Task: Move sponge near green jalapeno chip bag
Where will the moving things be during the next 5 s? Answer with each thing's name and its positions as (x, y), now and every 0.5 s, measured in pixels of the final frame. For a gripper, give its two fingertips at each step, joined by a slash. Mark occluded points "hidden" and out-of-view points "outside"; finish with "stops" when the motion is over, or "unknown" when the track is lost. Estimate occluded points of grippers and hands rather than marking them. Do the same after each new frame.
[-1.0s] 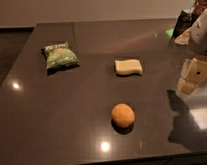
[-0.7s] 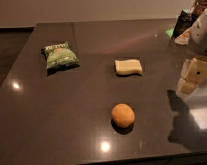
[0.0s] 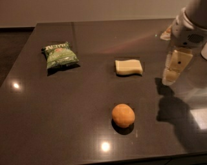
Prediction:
yellow sponge: (128, 67) (128, 67) (128, 67) (128, 67) (128, 67) (128, 66) (125, 65) (114, 65) (100, 65) (94, 64) (91, 64)
robot gripper: (167, 84)/(162, 38) (157, 77)/(154, 36) (152, 75)/(149, 38) (148, 76)/(146, 42) (142, 78)/(141, 49) (135, 77)/(134, 55) (130, 72)/(130, 59) (120, 71)/(119, 58) (105, 71)/(105, 58) (99, 70)/(99, 58) (96, 70)/(95, 58)

